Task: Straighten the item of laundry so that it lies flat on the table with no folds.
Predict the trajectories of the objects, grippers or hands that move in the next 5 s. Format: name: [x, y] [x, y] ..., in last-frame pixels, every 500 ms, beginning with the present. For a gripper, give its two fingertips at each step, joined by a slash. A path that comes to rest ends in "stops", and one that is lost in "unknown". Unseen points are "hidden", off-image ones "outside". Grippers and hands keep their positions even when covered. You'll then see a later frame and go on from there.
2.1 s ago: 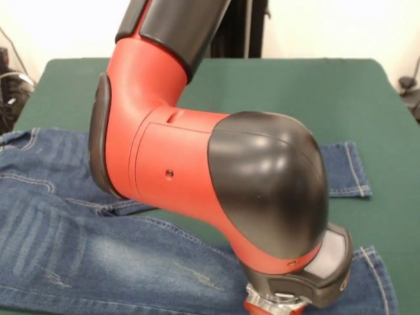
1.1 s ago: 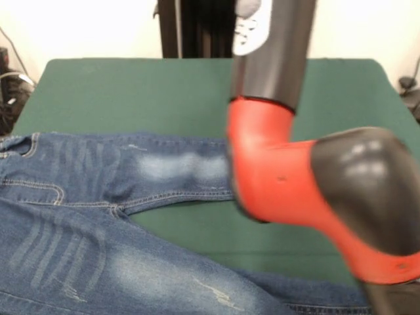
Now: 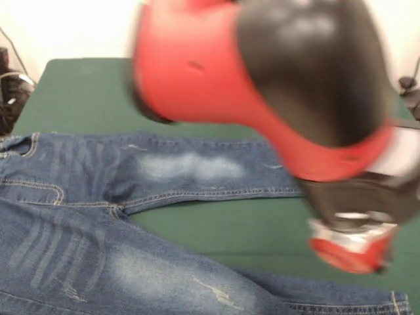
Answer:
blue denim jeans: [159, 232] [159, 232] [159, 232] [159, 232] [159, 232] [158, 232] [158, 232] [158, 232] [159, 233] [163, 240] [168, 251]
gripper: outside [250, 261]/[250, 261] [215, 266]/[215, 266] [233, 274]/[233, 274] [197, 283]/[197, 283] [170, 285]/[170, 285] [170, 287]/[170, 287] [170, 287]/[170, 287] [173, 289]/[173, 289] [185, 313]/[185, 313] outside

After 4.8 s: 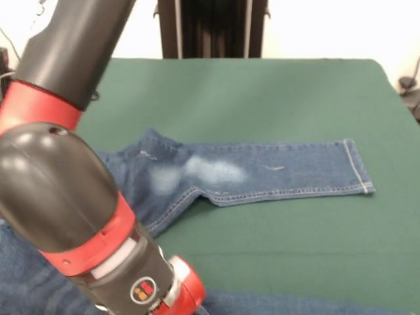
blue denim jeans: [167, 248] [171, 255] [170, 254] [170, 254] [170, 254] [169, 254] [167, 255] [167, 255] [164, 253] [155, 247] [138, 237]
gripper: outside outside outside [144, 267]/[144, 267] [61, 249]/[61, 249] [10, 252]/[10, 252] [7, 265]/[7, 265] [7, 264]/[7, 264] [6, 259]/[6, 259] outside outside

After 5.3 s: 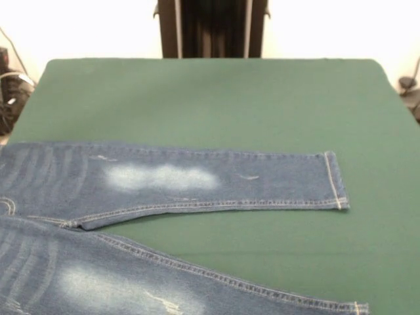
gripper: outside outside outside outside outside outside outside outside [15, 249]/[15, 249] [41, 251]/[41, 251] [61, 249]/[61, 249]

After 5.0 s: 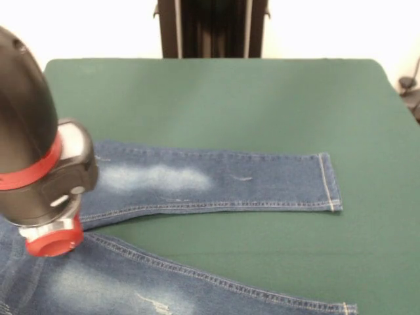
gripper: [61, 249]/[61, 249] [118, 249]/[118, 249] [147, 239]/[147, 239] [166, 199]/[166, 199] [191, 172]/[191, 172] [192, 182]/[192, 182] [188, 197]/[188, 197] [207, 205]/[207, 205] [209, 195]/[209, 195] [196, 168]/[196, 168] [190, 170]/[190, 170]

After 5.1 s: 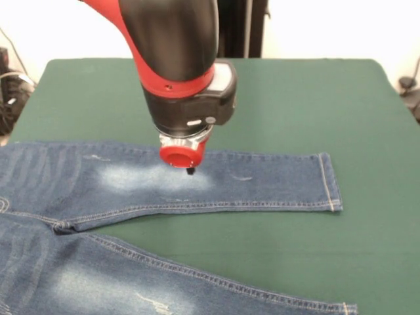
gripper: [189, 170]/[189, 170] [187, 173]/[187, 173] [181, 183]/[181, 183] [182, 185]/[182, 185] [189, 193]/[189, 193] [198, 213]/[198, 213] [201, 222]/[201, 222] [202, 221]/[202, 221] [198, 219]/[198, 219] [176, 200]/[176, 200] [171, 198]/[171, 198]

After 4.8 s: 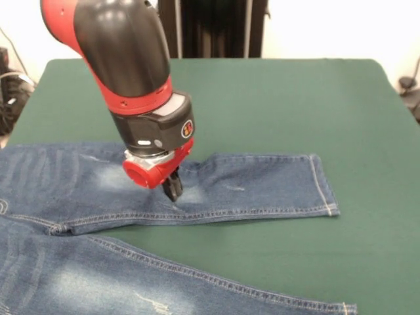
gripper: [172, 198]/[172, 198] [167, 195]/[167, 195] [158, 186]/[158, 186] [142, 151]/[142, 151] [103, 150]/[103, 150] [109, 170]/[109, 170] [142, 184]/[142, 184] [150, 178]/[150, 178] [160, 172]/[160, 172] [206, 175]/[206, 175] [244, 181]/[244, 181]

